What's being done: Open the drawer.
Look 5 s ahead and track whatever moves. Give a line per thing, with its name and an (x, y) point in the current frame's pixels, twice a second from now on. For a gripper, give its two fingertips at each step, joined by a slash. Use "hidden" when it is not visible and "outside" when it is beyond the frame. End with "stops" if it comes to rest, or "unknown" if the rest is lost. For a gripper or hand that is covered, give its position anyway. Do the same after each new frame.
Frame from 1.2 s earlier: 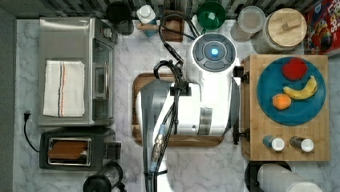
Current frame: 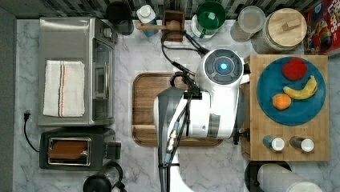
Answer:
wooden drawer with black handle: (278, 107) (278, 107) (278, 107) (278, 107) (278, 107) (278, 107) (278, 107) (278, 107) (273, 107) (257, 107) (243, 107)
gripper: (220, 96)/(196, 85) (236, 98)/(211, 92) (251, 94)/(226, 90) (249, 94)/(225, 91) (250, 99)/(227, 96) (245, 101)/(223, 97) (246, 104)/(225, 99) (244, 106)/(223, 100) (238, 108)/(218, 99) (219, 106)/(199, 98) (202, 106)/(182, 99)

